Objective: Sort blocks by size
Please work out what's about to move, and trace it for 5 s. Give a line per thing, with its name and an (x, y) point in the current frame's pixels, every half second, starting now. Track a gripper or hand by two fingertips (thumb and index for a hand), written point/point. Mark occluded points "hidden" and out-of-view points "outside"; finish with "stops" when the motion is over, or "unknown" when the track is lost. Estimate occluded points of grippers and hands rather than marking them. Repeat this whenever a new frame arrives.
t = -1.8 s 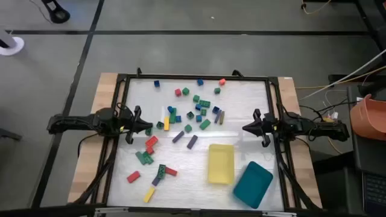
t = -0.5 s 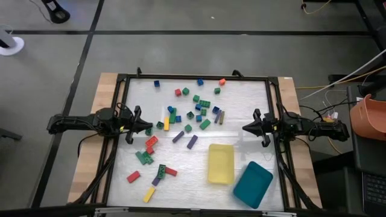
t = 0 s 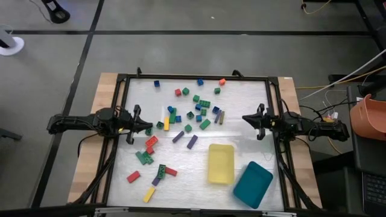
human hand: outside outside outside outside (247, 212)/(249, 201) (249, 202)/(245, 187) (250, 199)/(246, 185) (249, 198)/(246, 184) (249, 198)/(245, 184) (245, 201)/(243, 186) (242, 204)/(242, 187)
robot's right gripper: (242, 117)/(243, 117) (245, 112)/(246, 109) (242, 107)/(245, 101) (229, 92)/(233, 86) (221, 88)/(223, 81) (224, 84)/(224, 78) (225, 84)/(225, 78) (224, 85)/(225, 79) (225, 85)/(225, 79) (226, 85)/(225, 79) (229, 80)/(229, 73)

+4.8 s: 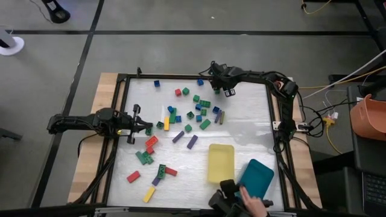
small red cube block: hidden hidden hidden (218, 83) (218, 83) (218, 84) (218, 84) (218, 84) hidden (217, 86) (215, 96)
robot's right gripper: (227, 83)/(225, 77) (219, 76)/(224, 72) (215, 80)/(221, 78) (215, 79)/(221, 78) (215, 80)/(222, 79) (215, 80)/(221, 79) (215, 80)/(221, 80) (216, 82)/(221, 82) (215, 81)/(218, 81) (218, 85)/(220, 83) (209, 112)/(210, 110)

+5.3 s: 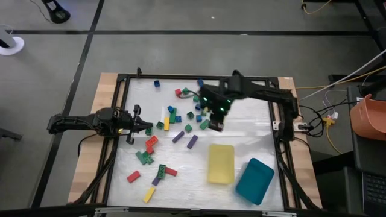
robot's left gripper: (153, 127)/(153, 127) (153, 127)/(153, 127) (153, 127)/(153, 127) (152, 124)/(152, 124) (153, 121)/(153, 121) (159, 116)/(159, 116) (175, 106)/(175, 107) (174, 96)/(176, 102) (171, 103)/(171, 108) (170, 104)/(170, 110) (172, 107)/(170, 114)
robot's right gripper: (214, 122)/(215, 119) (248, 146)/(250, 144) (255, 170)/(256, 166) (252, 167)/(253, 163) (250, 169)/(252, 163) (252, 171)/(255, 163) (247, 159)/(250, 151) (246, 157)/(248, 148) (245, 155)/(247, 147) stops

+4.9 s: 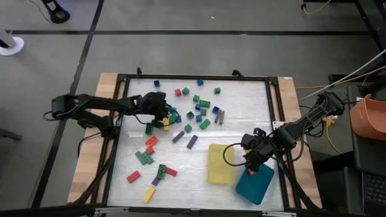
robot's left gripper: (171, 107)/(170, 114) (172, 106)/(170, 112) (174, 107)/(171, 113) (173, 108)/(172, 112) (176, 100)/(175, 104) (168, 97)/(170, 101) (164, 94)/(166, 97) (163, 98)/(166, 101) stops

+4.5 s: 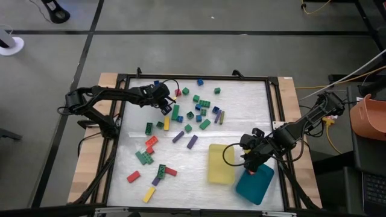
small blue cube block: hidden hidden hidden hidden hidden hidden (198, 118) (224, 155) (243, 175) hidden (256, 187)
robot's left gripper: (164, 98)/(166, 102) (165, 98)/(167, 101) (164, 97)/(169, 103) (161, 96)/(166, 103) (161, 99)/(166, 106) (164, 101)/(166, 104) (194, 112)/(195, 115) (227, 156)/(226, 161) (249, 174)/(248, 180) (251, 174)/(250, 183) (243, 164)/(241, 172)
robot's right gripper: (241, 157)/(243, 148) (241, 157)/(243, 148) (241, 157)/(243, 148) (241, 157)/(243, 148) (241, 157)/(243, 148) (241, 156)/(243, 148) (242, 156)/(243, 147) (243, 146)/(244, 136) (244, 139)/(245, 129) stops

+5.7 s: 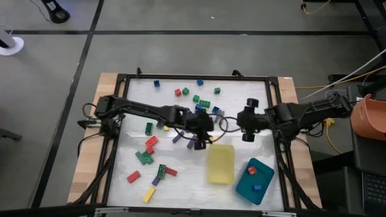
long olive block: (222, 118) (222, 118) hidden hidden hidden hidden hidden hidden (222, 142) (222, 156) (219, 169)
robot's left gripper: (211, 130)/(211, 136) (200, 122)/(201, 128) (196, 115)/(197, 121) (196, 115)/(197, 121) (196, 115)/(197, 121) (196, 115)/(197, 121) (195, 115)/(196, 121) (195, 115)/(196, 121) (199, 113)/(201, 119) (201, 113)/(204, 118) (210, 115)/(213, 119)
robot's right gripper: (237, 124)/(238, 114) (227, 121)/(227, 112) (220, 116)/(226, 111) (220, 117)/(226, 113) (220, 117)/(226, 113) (220, 119)/(226, 115) (220, 120)/(225, 118) (223, 125)/(224, 124) (224, 132)/(226, 130) (223, 154)/(223, 152) (228, 149)/(228, 147)

